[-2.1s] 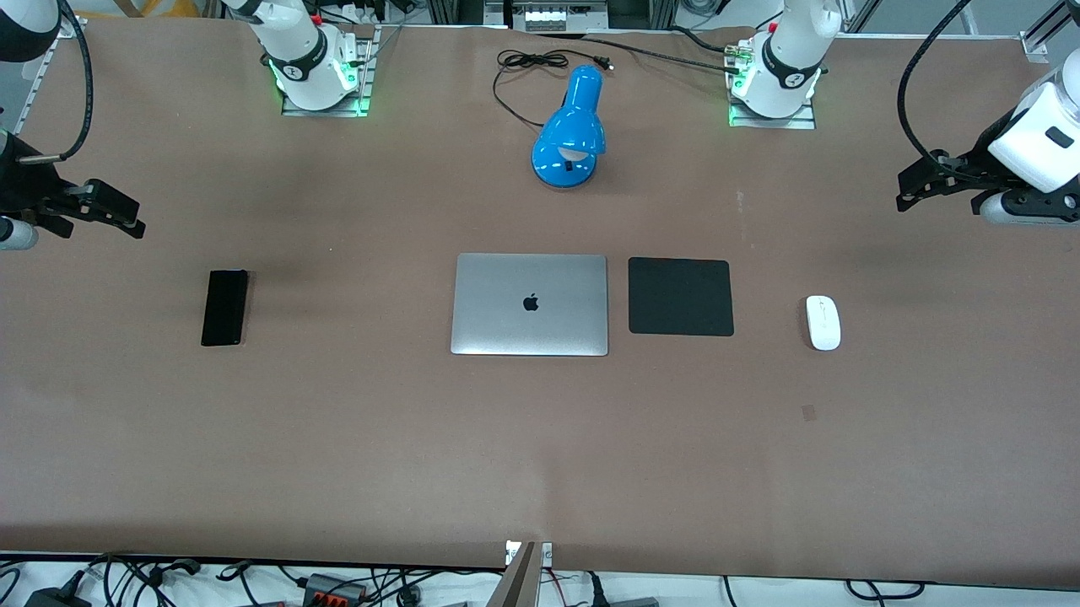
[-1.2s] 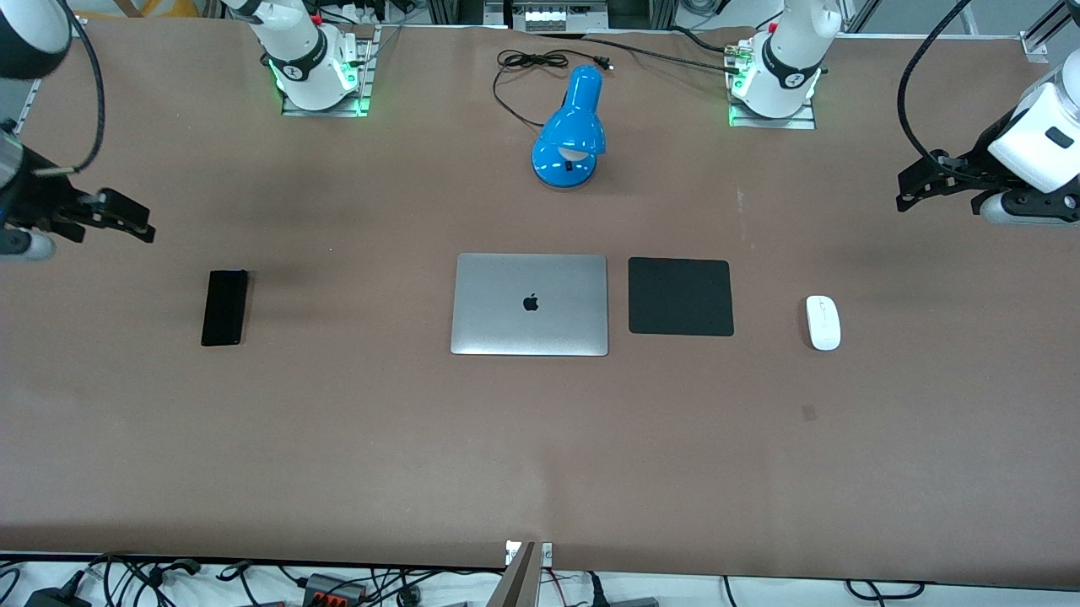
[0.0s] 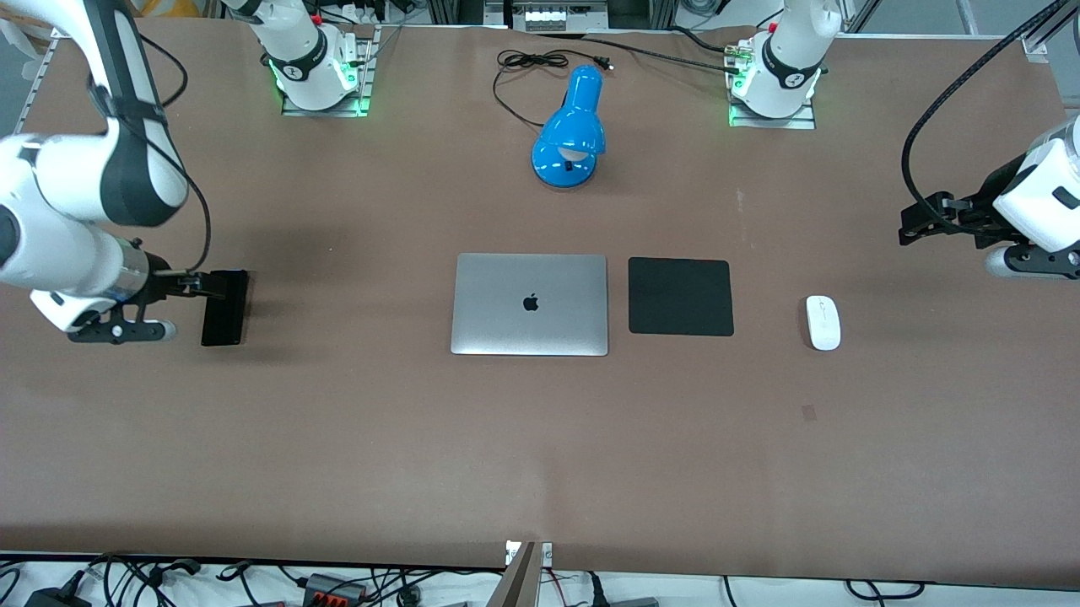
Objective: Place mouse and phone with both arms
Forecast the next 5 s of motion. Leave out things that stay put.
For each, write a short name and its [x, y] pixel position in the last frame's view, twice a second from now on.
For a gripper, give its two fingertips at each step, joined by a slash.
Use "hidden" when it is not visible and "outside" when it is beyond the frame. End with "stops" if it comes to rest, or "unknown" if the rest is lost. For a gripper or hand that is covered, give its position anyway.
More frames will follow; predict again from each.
black phone: [224, 307] [224, 307] [224, 307] [224, 307] [224, 307] [224, 307] [223, 305] [222, 302] [251, 305] [325, 305] [402, 301]
white computer mouse: [823, 322] [823, 322] [823, 322] [823, 322] [823, 322] [823, 322] [823, 322] [823, 322] [827, 327] [789, 316] [736, 300]
robot's left gripper: [902, 239]/[972, 242] [889, 250]/[956, 253] [877, 281]/[939, 283] [851, 317]/[904, 317] [811, 328]/[857, 328] [801, 322]/[845, 323] [798, 328]/[840, 328] [805, 329]/[835, 329] [809, 334]/[837, 333] [805, 325]/[834, 326] [712, 304]/[741, 304]
robot's right gripper: [166, 294]/[219, 294] [182, 299]/[231, 300] [187, 304]/[230, 306] [197, 305]/[240, 307] [198, 304]/[240, 306] [202, 304]/[243, 306] [205, 302]/[239, 303] [204, 298]/[238, 299] [227, 305]/[264, 302] [311, 308]/[347, 307] [387, 296]/[422, 298]

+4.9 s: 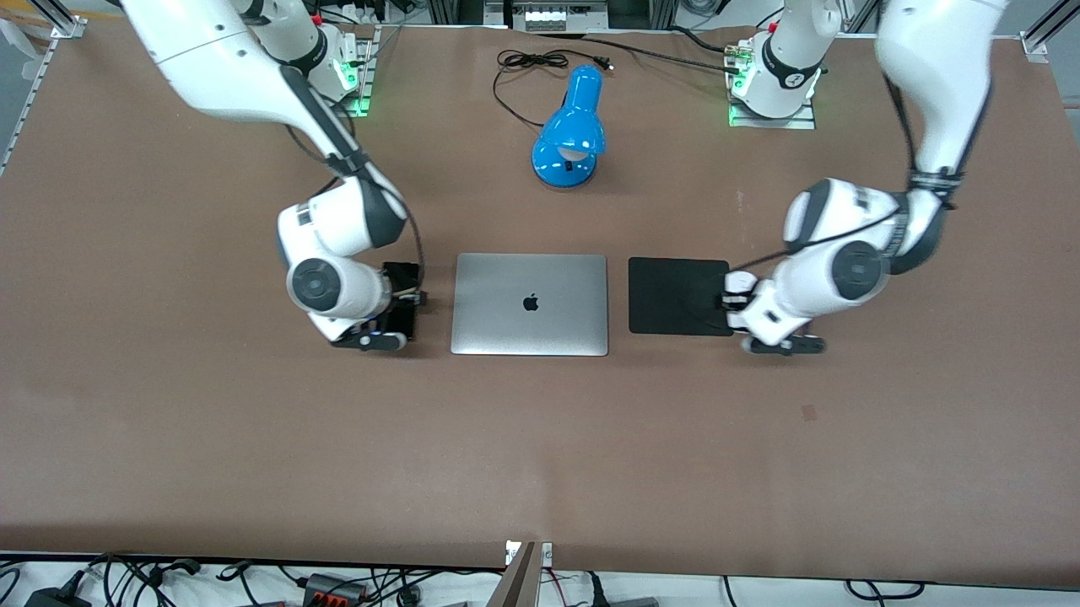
black phone: [398, 302] [422, 297] stops
white computer mouse: [742, 300] [698, 300] [688, 300] stops
robot's left gripper: [725, 308]/[755, 308] [674, 304]/[702, 305] [672, 303]/[699, 305] [670, 304]/[703, 305] [673, 301]/[715, 303] [733, 304]/[786, 308] [765, 321]/[820, 329] [778, 314]/[837, 317] [864, 294]/[932, 292] [910, 258]/[975, 251] [908, 241]/[973, 237]
robot's right gripper: [378, 298]/[413, 300] [408, 293]/[441, 296] [404, 294]/[445, 298] [381, 300]/[429, 304] [299, 310]/[354, 316] [191, 316]/[252, 324] [50, 306]/[121, 311] [32, 279]/[105, 281] [66, 245]/[134, 246] [63, 236]/[132, 238] [71, 237]/[137, 238]

